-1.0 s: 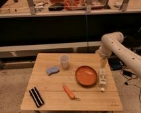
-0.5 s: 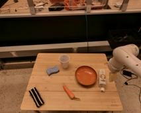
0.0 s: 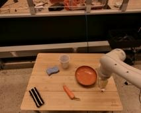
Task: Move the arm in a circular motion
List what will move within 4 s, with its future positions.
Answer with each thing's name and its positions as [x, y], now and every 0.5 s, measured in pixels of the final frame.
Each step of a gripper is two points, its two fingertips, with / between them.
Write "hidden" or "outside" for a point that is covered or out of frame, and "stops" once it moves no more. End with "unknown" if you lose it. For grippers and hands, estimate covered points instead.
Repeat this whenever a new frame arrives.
robot's right gripper: [102, 88]/[96, 72] [86, 85]/[79, 70] [73, 73]/[66, 61] [76, 68]/[71, 56] [90, 68]/[85, 56] [104, 71]/[100, 59] [117, 81]/[113, 67] [114, 85]/[109, 70] [98, 86]/[94, 71]

